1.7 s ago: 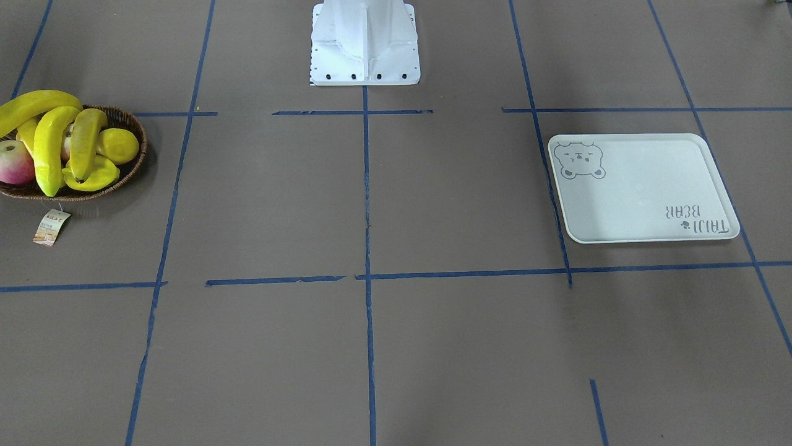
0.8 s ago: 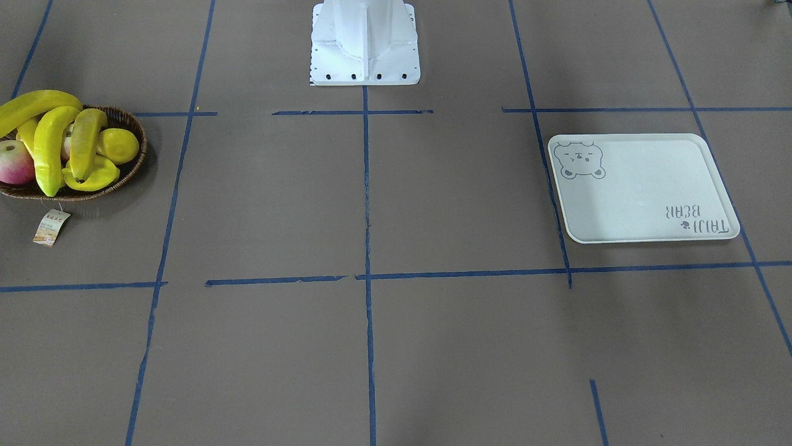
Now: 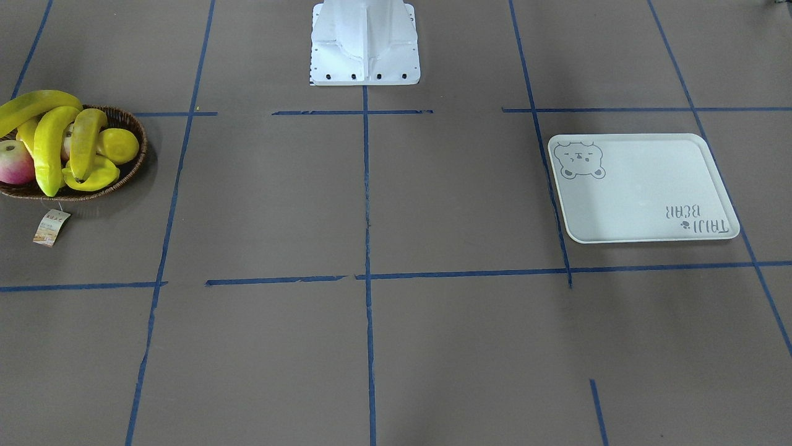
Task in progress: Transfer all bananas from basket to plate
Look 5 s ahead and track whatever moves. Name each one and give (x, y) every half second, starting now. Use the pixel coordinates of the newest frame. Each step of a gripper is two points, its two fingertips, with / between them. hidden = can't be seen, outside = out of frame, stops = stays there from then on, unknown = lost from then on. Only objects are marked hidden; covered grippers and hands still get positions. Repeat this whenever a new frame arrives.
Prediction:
bright yellow banana: (32, 107) (32, 107) (32, 107) (34, 104) (43, 85) (78, 65) (131, 81) (199, 95) (279, 106) (362, 104) (375, 102)
robot's left gripper: outside outside outside outside outside outside outside/(785, 143) (740, 179)/(698, 148) (593, 174)/(563, 135) (474, 140)/(449, 97) (417, 110)/(399, 64)
robot's right gripper: outside (9, 137)/outside (20, 138)/outside (18, 135)/(1, 127) (25, 117)/(8, 110) (50, 82)/(36, 80) (96, 110)/(83, 110) (214, 140)/(201, 140) (316, 140)/(302, 140) (367, 137)/(352, 138) (377, 133)/(362, 134)

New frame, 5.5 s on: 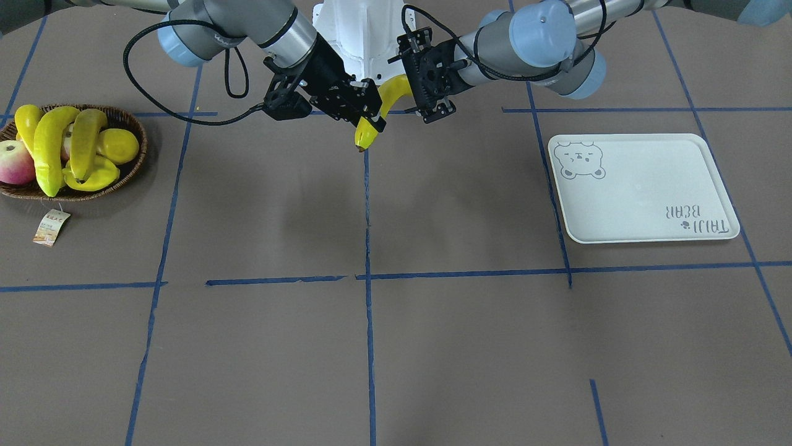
bright yellow banana: (387, 99) (392, 96) (401, 105) (412, 116) (422, 128) (515, 152) (625, 177) (653, 177) (681, 177) (694, 180) (694, 185)
robot's left gripper: (402, 108)/(387, 63) (396, 104)/(384, 67) (393, 98)/(385, 75) (393, 96)/(387, 79) (418, 116)/(409, 99) (516, 158)/(503, 147) (611, 165)/(598, 160) (685, 165)/(670, 166) (686, 165)/(671, 166) (679, 168)/(664, 169) (681, 171)/(666, 171)
robot's right gripper: (387, 123)/(373, 124) (390, 120)/(375, 121) (390, 120)/(375, 122) (399, 116)/(365, 122) (384, 123)/(349, 128) (340, 147)/(305, 140) (286, 140)/(246, 126) (256, 141)/(213, 127) stops

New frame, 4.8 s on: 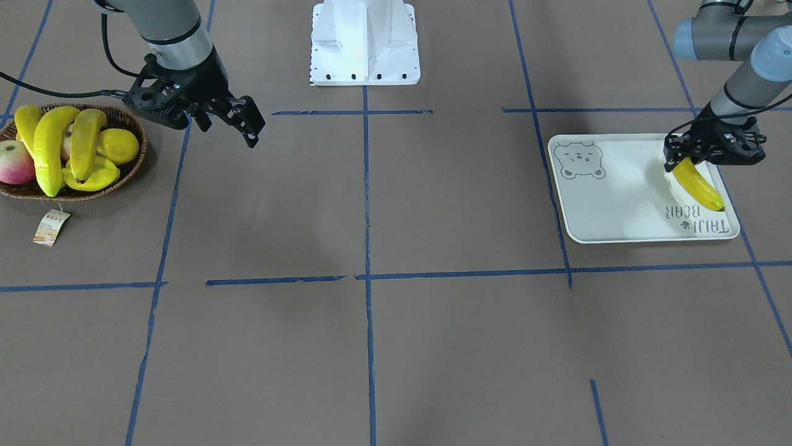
darker yellow banana: (84, 141) (84, 141) (84, 141) (84, 141) (84, 141) (84, 141) (84, 141) (84, 141) (84, 140) (113, 143) (166, 148)
robot's left gripper: (680, 170)/(666, 170) (680, 177)/(666, 177) (696, 180)/(668, 179) (715, 175)/(677, 170) (715, 176)/(676, 170) (713, 176)/(674, 170) (713, 176)/(674, 170) (713, 176)/(675, 170) (713, 176)/(675, 170) (712, 177)/(674, 171) (704, 183)/(665, 175)
robot's right gripper: (253, 144)/(210, 130) (254, 143)/(211, 129) (255, 142)/(211, 128) (226, 126)/(180, 117) (151, 106)/(100, 102) (116, 134)/(65, 131) (119, 130)/(70, 128) (114, 127)/(69, 125) (104, 129)/(83, 128) (103, 110)/(82, 109) (159, 119)/(139, 120)

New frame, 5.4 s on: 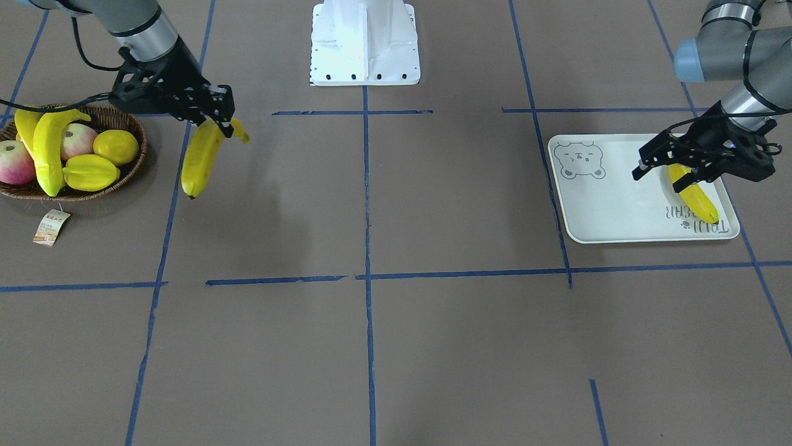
darker yellow banana: (204, 151) (259, 143) (314, 134) (359, 128) (361, 127) (363, 127) (364, 125) stops
robot's left gripper: (677, 190)/(639, 179) (590, 189)/(557, 175) (500, 165)/(467, 151) (429, 140)/(394, 126) (378, 125)/(342, 112) (367, 130)/(332, 118) (362, 135)/(332, 125) (363, 142)/(337, 131) (369, 149)/(343, 137) (362, 146)/(348, 140) (362, 145)/(348, 138)
robot's right gripper: (230, 135)/(213, 135) (305, 130)/(291, 134) (351, 111)/(338, 119) (382, 107)/(370, 115) (384, 106)/(372, 114) (385, 104)/(373, 113) (385, 103)/(373, 111) (386, 100)/(374, 109) stops

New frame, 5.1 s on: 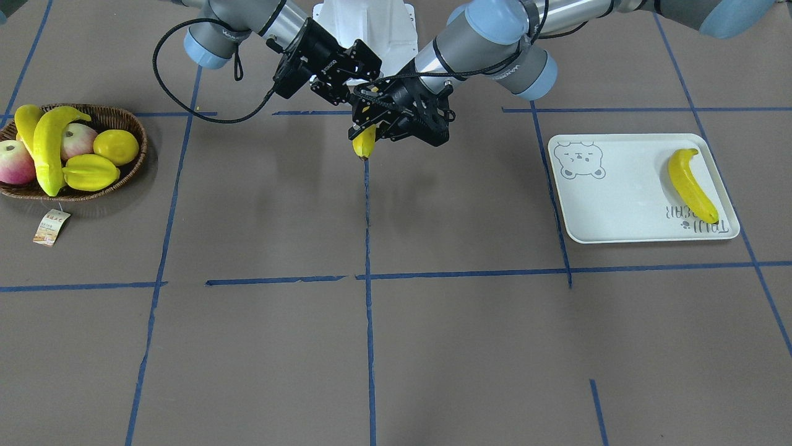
darker yellow banana: (366, 120) (401, 133) (437, 147) (477, 151) (526, 152) (576, 165) (626, 178) (663, 191) (674, 196) stops
robot's left gripper: (362, 145)/(348, 139) (373, 153)/(359, 147) (418, 175)/(405, 172) (479, 180)/(466, 182) (543, 174)/(530, 181) (606, 178)/(595, 186) (667, 213)/(659, 222) (694, 215)/(688, 224) (698, 214)/(694, 224) (699, 213)/(694, 223) (704, 198)/(688, 224)
robot's right gripper: (388, 93)/(367, 108) (386, 80)/(355, 101) (369, 101)/(336, 115) (322, 135)/(284, 136) (264, 148)/(220, 144) (201, 148)/(151, 146) stops

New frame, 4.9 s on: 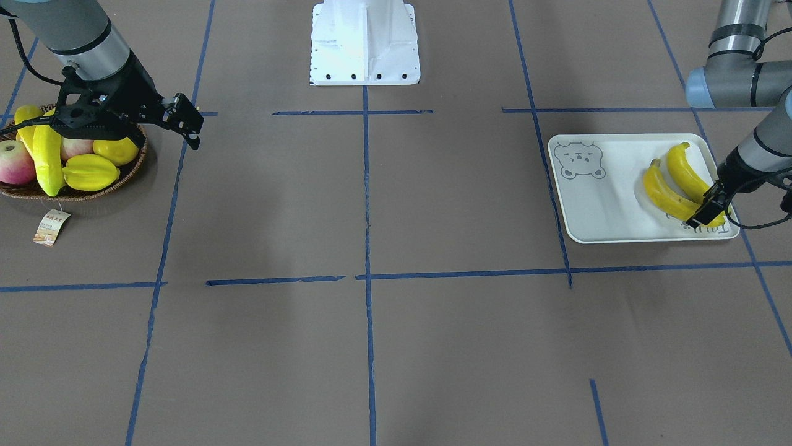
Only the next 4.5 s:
robot's left gripper: (706, 200)/(690, 225) (697, 193)/(681, 216) (695, 192)/(664, 198) (691, 189)/(654, 185) (698, 187)/(657, 173) stops
robot's right gripper: (196, 146)/(147, 145) (194, 143)/(144, 142) (172, 134)/(121, 133) (116, 107)/(62, 109) (92, 113)/(41, 117) (74, 125)/(26, 128) (72, 123)/(26, 123) (79, 123)/(36, 124) (81, 129)/(43, 129) (77, 131)/(56, 131)

